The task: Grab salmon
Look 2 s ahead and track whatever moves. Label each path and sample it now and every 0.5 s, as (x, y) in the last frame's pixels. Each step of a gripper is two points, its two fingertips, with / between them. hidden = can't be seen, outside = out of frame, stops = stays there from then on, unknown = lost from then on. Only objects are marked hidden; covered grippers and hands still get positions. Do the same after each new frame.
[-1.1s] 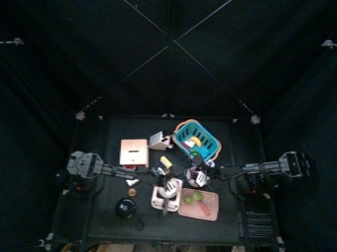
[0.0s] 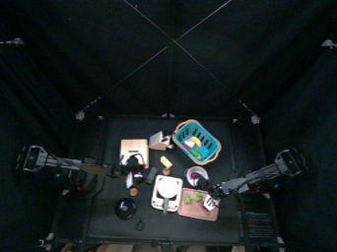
left gripper: (136, 184)/(131, 185) (135, 184)/(128, 187) (135, 185)/(127, 188) stops
right gripper: (207, 210)/(203, 206) (204, 214)/(200, 209) (204, 216)/(199, 210) stops

